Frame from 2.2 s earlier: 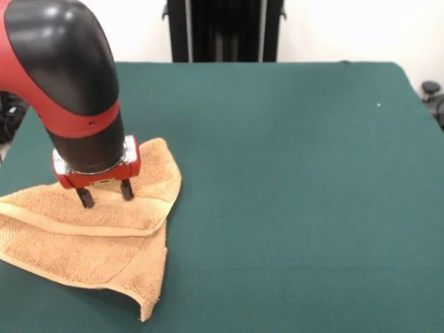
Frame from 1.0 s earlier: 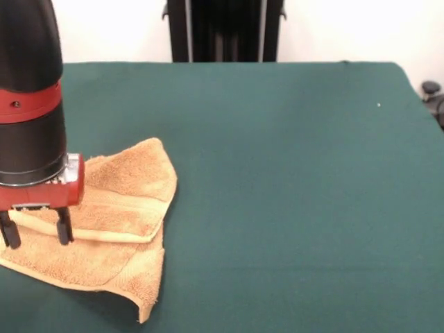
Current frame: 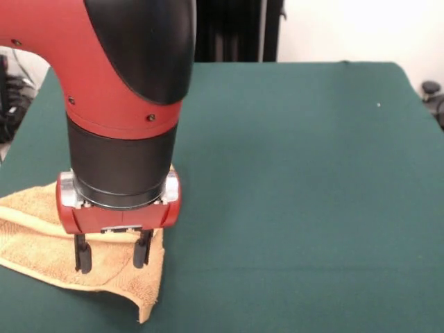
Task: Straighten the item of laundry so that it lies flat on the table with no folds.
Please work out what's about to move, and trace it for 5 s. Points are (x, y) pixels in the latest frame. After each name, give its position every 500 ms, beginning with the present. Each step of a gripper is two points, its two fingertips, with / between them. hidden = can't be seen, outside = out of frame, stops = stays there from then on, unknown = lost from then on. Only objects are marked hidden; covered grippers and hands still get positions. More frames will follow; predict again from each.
gripper: (135, 269)/(93, 272) (137, 222)/(102, 223) (157, 219)/(123, 221) (171, 223)/(138, 225) (169, 226)/(137, 229) (156, 232)/(124, 234) (157, 245)/(126, 248) (160, 250)/(129, 252) (159, 250)/(127, 252) (153, 251)/(122, 252) (138, 251)/(138, 251)

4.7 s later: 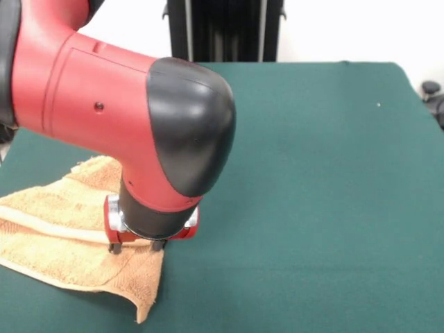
orange towel: (92, 227) (88, 225) (85, 224) (77, 217) (98, 222) (151, 245) (181, 263) (160, 261) (156, 249) (153, 168) (139, 105)
gripper: (153, 251)/(122, 253) (138, 251)/(138, 251) (135, 249)/(135, 249) (125, 233)/(125, 233) (123, 190)/(123, 190) (170, 185)/(170, 185) (206, 193)/(206, 193) (176, 183)/(176, 183) (174, 183)/(174, 183) (170, 69)/(170, 69) outside

